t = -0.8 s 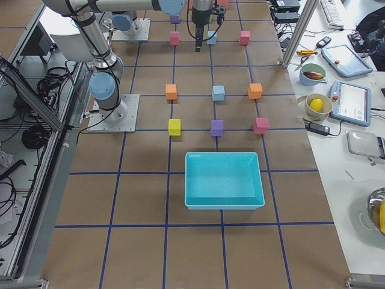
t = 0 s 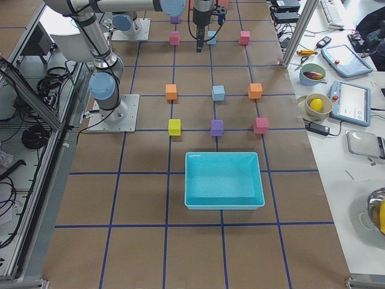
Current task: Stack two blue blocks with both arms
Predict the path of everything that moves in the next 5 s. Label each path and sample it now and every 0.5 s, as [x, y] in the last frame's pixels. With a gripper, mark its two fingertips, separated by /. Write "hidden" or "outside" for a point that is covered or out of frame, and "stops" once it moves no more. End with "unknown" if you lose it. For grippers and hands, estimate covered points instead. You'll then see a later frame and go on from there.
light blue block: [218, 93] [218, 93] [218, 93] [218, 93] [218, 93] [216, 90] [209, 79] [202, 68] [197, 62] stops
light blue block: [212, 37] hidden hidden hidden hidden [212, 37] [212, 37] [212, 37] [212, 35] [214, 30] [213, 28]
left gripper: [199, 52]/[199, 47] [207, 63]/[207, 58] [215, 75]/[215, 70] [220, 84]/[220, 79] [220, 92]/[220, 86] [219, 94]/[218, 88] [211, 82]/[210, 77] [203, 70]/[203, 65] [198, 65]/[198, 60] stops
right gripper: [200, 27]/[200, 23] [206, 27]/[206, 22] [212, 26]/[212, 22] [215, 29]/[215, 25] [214, 36]/[214, 31] [214, 40]/[214, 36] [216, 40]/[215, 36] [217, 40]/[216, 36] [217, 37]/[217, 33] [217, 32]/[217, 28] [215, 30]/[215, 26]

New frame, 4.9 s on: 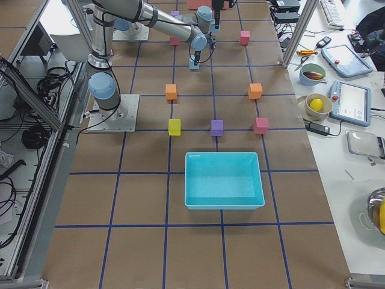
light blue block: [215, 26] [210, 32] [205, 39] [201, 45] [196, 51] stops
left gripper: [196, 65]/[196, 60] [200, 65]/[200, 59] [204, 65]/[204, 59] [208, 64]/[208, 59] [199, 56]/[199, 51] [198, 54]/[198, 49] stops
right gripper: [217, 28]/[217, 24] [212, 35]/[212, 30] [207, 41]/[207, 37] [202, 47]/[202, 43] [198, 52]/[198, 48] [197, 51]/[197, 47] [197, 49]/[197, 45] [197, 47]/[197, 43] [197, 41]/[197, 36] [197, 33]/[197, 29] [197, 32]/[197, 28]

